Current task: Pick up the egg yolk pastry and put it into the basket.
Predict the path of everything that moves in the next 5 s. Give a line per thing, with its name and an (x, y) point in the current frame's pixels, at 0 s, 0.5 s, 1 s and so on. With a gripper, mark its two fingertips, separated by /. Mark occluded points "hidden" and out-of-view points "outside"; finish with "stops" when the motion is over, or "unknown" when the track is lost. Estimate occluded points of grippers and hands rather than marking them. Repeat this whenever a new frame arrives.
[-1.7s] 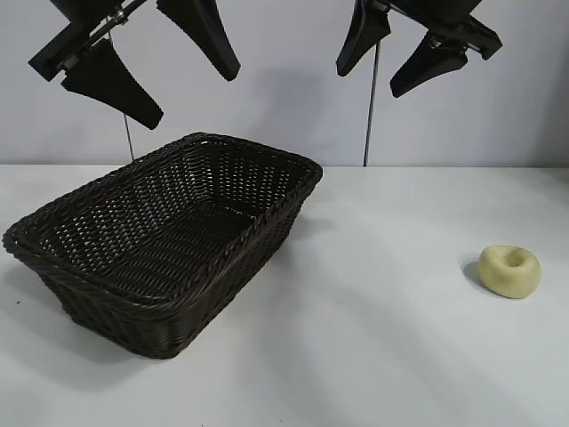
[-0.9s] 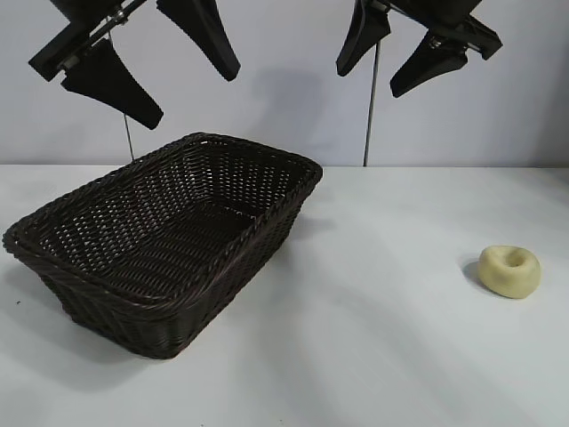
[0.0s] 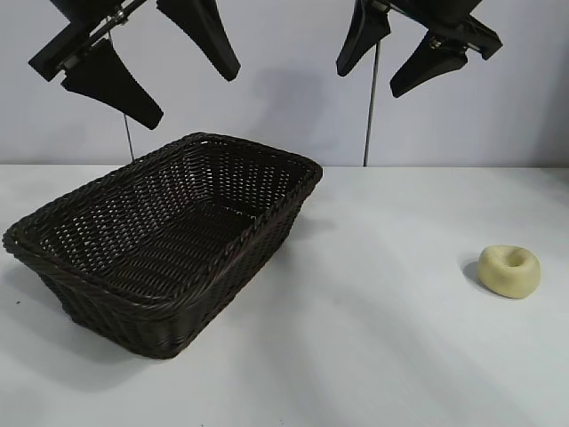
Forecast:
dark brown wicker basket: (164, 242) (164, 242) (164, 242) (164, 242) (164, 242) (164, 242) (164, 242) (165, 242) (170, 237) (181, 221) (191, 205)
left gripper: (156, 124)/(234, 76) (112, 112)/(201, 55) (57, 122)/(159, 59) (8, 195)/(111, 126) (4, 258)/(92, 179) (11, 266)/(91, 187) (24, 302)/(99, 225) (49, 324)/(104, 260) (70, 296)/(81, 267) (64, 272)/(80, 254) (58, 247)/(79, 241)

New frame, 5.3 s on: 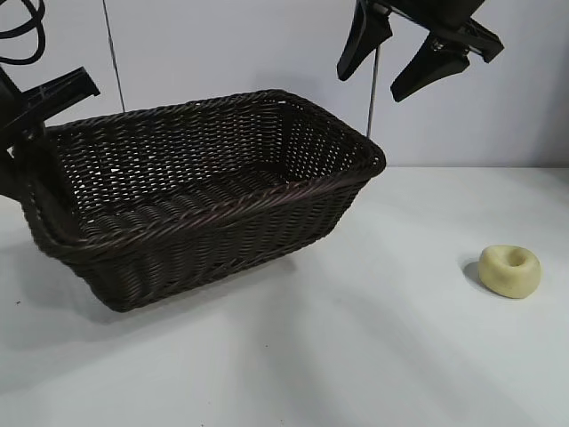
dark brown wicker basket: (197, 197) (206, 211) (229, 218) (264, 230) (267, 226) (268, 240) (268, 255) stops
left gripper: (55, 233)/(78, 233) (48, 214)/(76, 215) (83, 203)/(113, 203) (122, 213)/(146, 212) (128, 212)/(152, 210) (133, 225)/(156, 224) (137, 235)/(161, 233) (124, 206)/(165, 197) (111, 176)/(168, 161) (93, 123)/(162, 99) (93, 98)/(165, 52)

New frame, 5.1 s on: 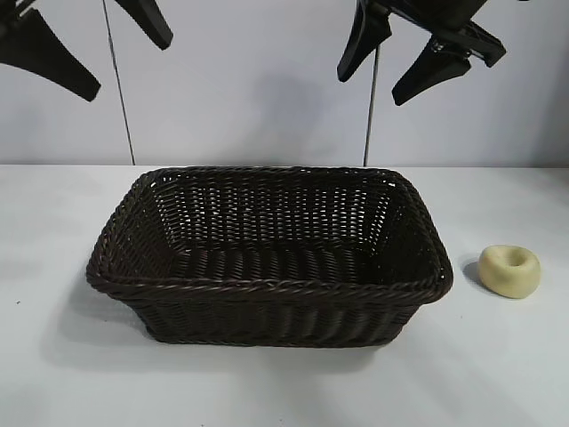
yellow egg yolk pastry: (509, 271) (509, 271) (509, 271) (509, 271) (509, 271) (509, 271) (509, 271) (509, 271) (509, 270) (513, 249) (517, 201)
left gripper: (94, 96)/(167, 44) (107, 122)/(176, 71) (106, 133)/(175, 83) (115, 147)/(186, 99) (117, 148)/(188, 100) stops
right gripper: (341, 79)/(397, 102) (341, 79)/(397, 102) (341, 79)/(397, 102) (341, 79)/(397, 102) (359, 90)/(423, 113) (435, 104)/(504, 126) (469, 145)/(540, 164) (475, 203)/(546, 217) (481, 255)/(551, 263) (496, 247)/(542, 241) (506, 206)/(537, 191)

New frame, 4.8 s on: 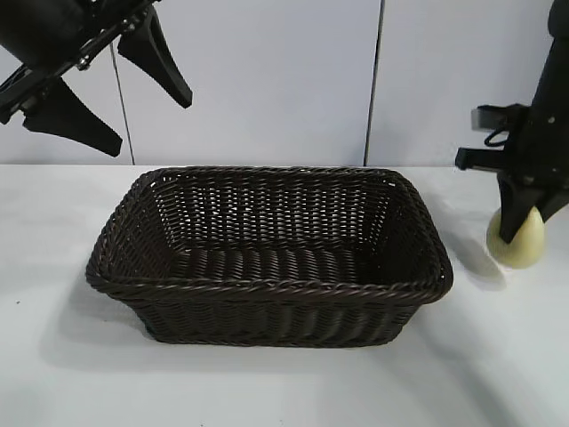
yellow egg yolk pastry: (516, 236) (519, 127) (460, 118) (392, 161) (325, 204) (303, 237) (297, 266) (295, 273) stops
right gripper: (506, 241)/(536, 225) (508, 132)/(540, 118) (447, 123)/(483, 105) (381, 167)/(414, 149) (315, 211)/(345, 192) (291, 212)/(331, 201) (279, 200)/(333, 199) (338, 126)/(393, 139) (387, 114)/(443, 123) (397, 116)/(453, 123) (397, 116)/(453, 123)

